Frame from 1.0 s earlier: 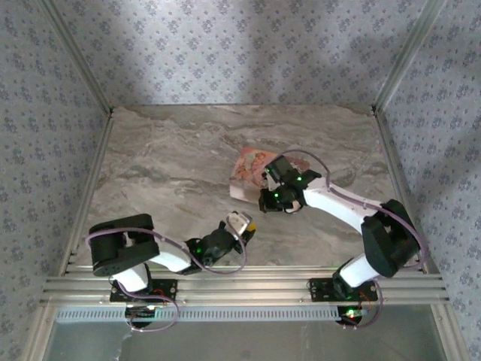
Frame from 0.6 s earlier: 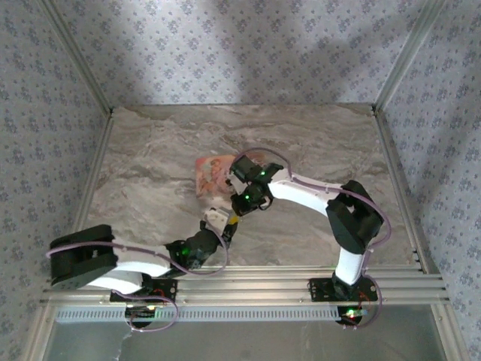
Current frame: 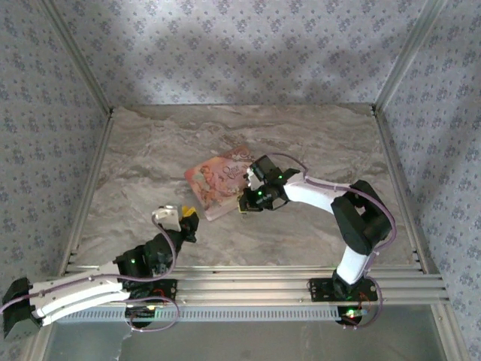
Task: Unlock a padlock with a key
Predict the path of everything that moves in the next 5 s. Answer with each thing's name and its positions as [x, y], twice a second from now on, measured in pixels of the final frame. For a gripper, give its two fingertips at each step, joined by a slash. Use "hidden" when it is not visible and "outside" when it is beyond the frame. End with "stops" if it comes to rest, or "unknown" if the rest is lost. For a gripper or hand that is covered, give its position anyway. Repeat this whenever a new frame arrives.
pink printed cartoon box: [224, 182] [227, 180] [230, 178] [232, 177] stops
small silver key: [244, 214] [244, 211] [243, 209] [243, 206] [246, 203] [249, 200] [271, 203] [293, 206] [297, 211] stops
robot's left gripper: [187, 208]/[193, 208] [195, 207]/[202, 208] [207, 187]/[214, 188] [210, 189]/[217, 191] [209, 190]/[216, 191] [210, 190]/[216, 191] [204, 192]/[216, 195] [200, 191]/[216, 195] [196, 190]/[217, 196] [157, 156]/[185, 157] [144, 178]/[171, 179]
robot's right gripper: [240, 208]/[241, 208] [239, 204]/[240, 205] [243, 202]/[244, 202] [244, 196]/[245, 197] [248, 195]/[249, 195] [251, 191]/[251, 191] [266, 189]/[266, 190] [297, 198]/[298, 199] [290, 197]/[302, 204] [312, 165]/[338, 173] [326, 176]/[354, 180]

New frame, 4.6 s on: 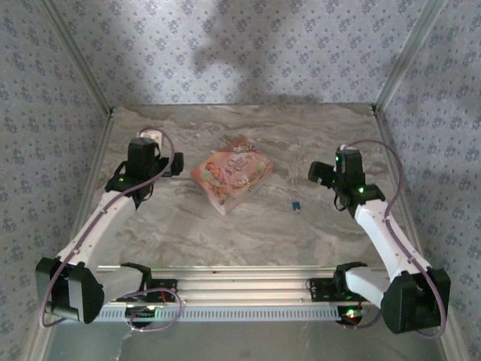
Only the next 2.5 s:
robot's left gripper: [148, 156]/[176, 156] [144, 177]/[170, 178] [139, 178]/[165, 177] [137, 171]/[162, 170] stops
robot's right gripper: [316, 167]/[343, 174] [325, 176]/[353, 180] [326, 176]/[353, 178] [326, 166]/[352, 169] stops

